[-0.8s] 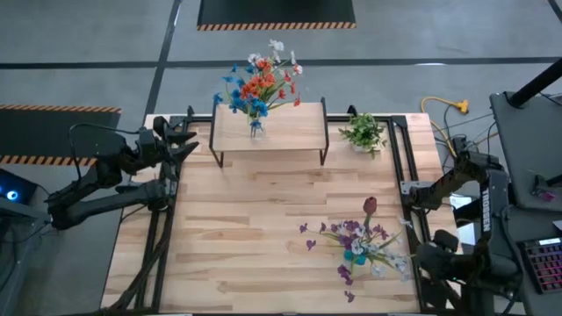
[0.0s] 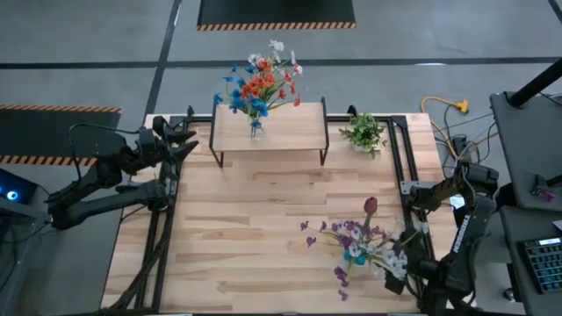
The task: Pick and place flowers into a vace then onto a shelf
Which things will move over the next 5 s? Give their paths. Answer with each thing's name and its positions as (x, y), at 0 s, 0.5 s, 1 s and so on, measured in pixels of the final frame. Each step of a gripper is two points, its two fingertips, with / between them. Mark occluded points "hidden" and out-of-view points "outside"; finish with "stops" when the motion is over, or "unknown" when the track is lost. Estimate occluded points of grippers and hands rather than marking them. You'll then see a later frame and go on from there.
teal vase with purple and white flowers: (358, 246) (358, 246) (359, 245) (358, 243) (352, 221) (348, 178) (334, 129) (308, 108) (301, 98) (303, 97) (307, 98)
robot's left gripper: (205, 133)/(207, 141) (205, 133)/(207, 141) (205, 133)/(207, 141) (205, 133)/(207, 141) (205, 133)/(207, 141) (205, 134)/(207, 141) (205, 134)/(207, 142) (195, 133)/(197, 141) (191, 135)/(193, 143) stops
robot's right gripper: (375, 262)/(384, 240) (362, 263)/(369, 241) (351, 258)/(360, 237) (352, 254)/(358, 239) (350, 242)/(354, 234) (352, 182)/(358, 175) (332, 150)/(337, 141) (302, 124)/(306, 117) (299, 117)/(304, 110) (301, 119)/(305, 112) (303, 124)/(310, 113)

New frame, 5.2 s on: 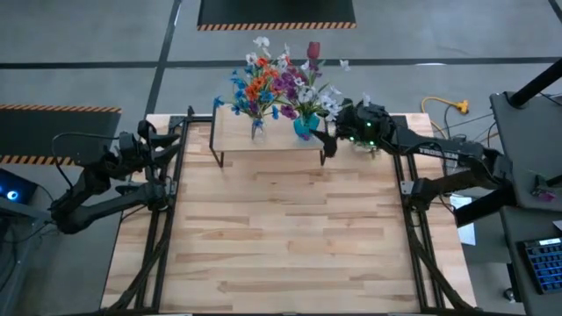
robot's left gripper: (189, 136)/(191, 143) (189, 138)/(191, 145) (196, 142)/(198, 149) (202, 149)/(204, 157) (216, 156)/(217, 160) (221, 168)/(221, 168) (222, 170)/(222, 170) (223, 173)/(223, 173) stops
robot's right gripper: (308, 129)/(316, 115) (335, 170)/(334, 155) (347, 177)/(347, 173) (351, 180)/(351, 180) stops

